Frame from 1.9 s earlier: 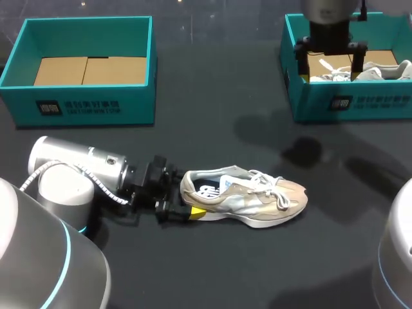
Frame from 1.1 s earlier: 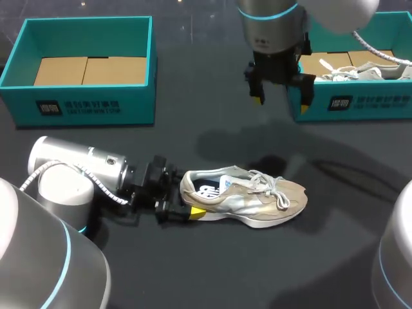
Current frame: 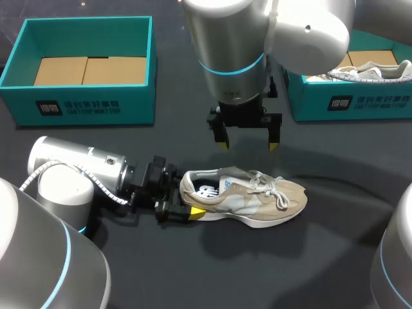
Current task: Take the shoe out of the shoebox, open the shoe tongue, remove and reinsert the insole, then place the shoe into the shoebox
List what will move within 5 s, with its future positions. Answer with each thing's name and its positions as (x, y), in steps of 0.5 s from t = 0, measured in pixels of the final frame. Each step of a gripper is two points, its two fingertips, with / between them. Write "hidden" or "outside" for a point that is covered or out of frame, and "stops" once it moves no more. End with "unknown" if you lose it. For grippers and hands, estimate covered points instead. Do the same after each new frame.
robot's right gripper: (229, 146)/(268, 147) (209, 171)/(247, 168) (207, 176)/(245, 172) (209, 185)/(244, 177) (214, 191)/(248, 180) (224, 193)/(257, 181) (229, 186)/(262, 174) (221, 191)/(254, 180) (228, 193)/(261, 180) (229, 187)/(263, 175) (232, 186)/(248, 182)

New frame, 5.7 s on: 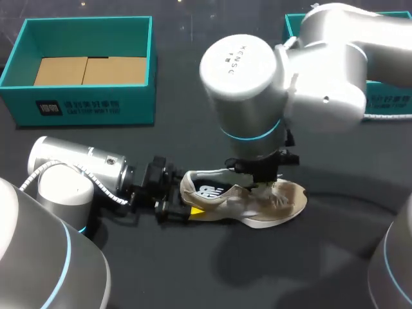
robot's right gripper: (265, 184)/(266, 184) (275, 184)/(276, 184) (278, 183)/(280, 184) (291, 188)/(292, 188) (292, 193)/(298, 194) (290, 184)/(312, 186) (285, 155)/(307, 155) (251, 137)/(251, 137) (221, 145)/(221, 145) (211, 166)/(211, 166) (208, 174)/(208, 174)

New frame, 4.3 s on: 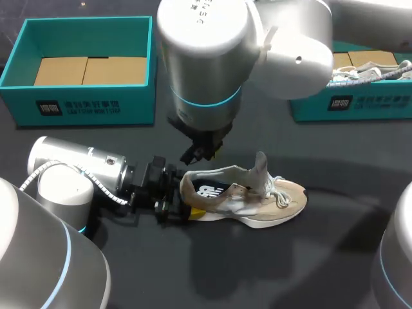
robot's right gripper: (209, 158)/(209, 158) (208, 165)/(208, 165) (209, 182)/(209, 182) (210, 188)/(210, 188) (221, 195)/(221, 195) (236, 199)/(237, 198) (236, 202)/(240, 190) (232, 206)/(234, 198) (230, 207)/(231, 204) (234, 200)/(234, 198) (240, 193)/(240, 192)

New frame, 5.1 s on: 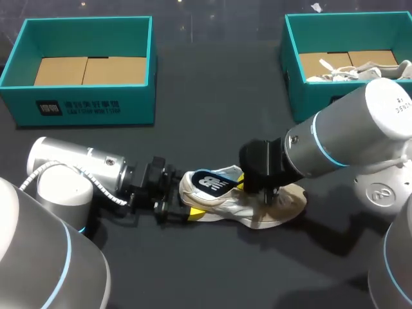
black insole with white logo: (237, 192) (225, 183) (217, 183) (216, 183) (216, 183) (214, 183) (208, 180) (201, 168) (196, 148) (199, 139) (208, 137)
robot's right gripper: (239, 189)/(239, 188) (224, 177)/(224, 175) (214, 181)/(212, 168) (216, 180)/(214, 165) (208, 183)/(205, 170) (202, 184)/(201, 178) (192, 179)/(192, 177) (187, 172)/(186, 170) (172, 140)/(172, 139) (184, 140)/(184, 139) (186, 125)/(185, 123)

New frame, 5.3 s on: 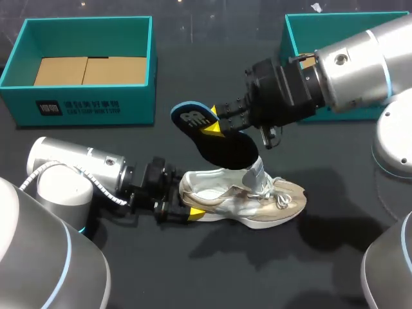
black insole with white logo: (217, 138) (232, 146) (244, 156) (259, 167) (272, 167) (277, 168) (278, 168) (281, 168) stops
robot's left gripper: (207, 187)/(204, 213) (207, 187)/(204, 213) (207, 187)/(204, 213) (207, 187)/(204, 213) (207, 187)/(204, 213) (207, 187)/(204, 213) (207, 187)/(204, 213) (207, 187)/(204, 213) (204, 186)/(201, 214) (194, 184)/(190, 213) (188, 179)/(181, 209)
robot's right gripper: (200, 131)/(199, 129) (216, 138)/(216, 136) (230, 145)/(229, 143) (246, 156)/(246, 154) (265, 150)/(265, 149) (272, 152)/(271, 150) (275, 148)/(275, 147) (279, 147)/(278, 146) stops

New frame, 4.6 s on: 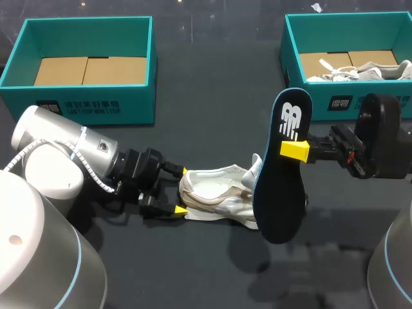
beige sneaker: (243, 198) (243, 198) (243, 198) (243, 198) (243, 198) (243, 198) (243, 198) (243, 198) (234, 195) (222, 191) (213, 187)
robot's left gripper: (192, 183)/(187, 212) (188, 179)/(181, 209) (189, 168)/(184, 199) (189, 165)/(184, 196) (198, 158)/(192, 190) (220, 148)/(215, 180) (231, 154)/(227, 183) (233, 174)/(231, 190) (232, 179)/(232, 180) (223, 172)/(222, 172) (218, 170)/(217, 171)

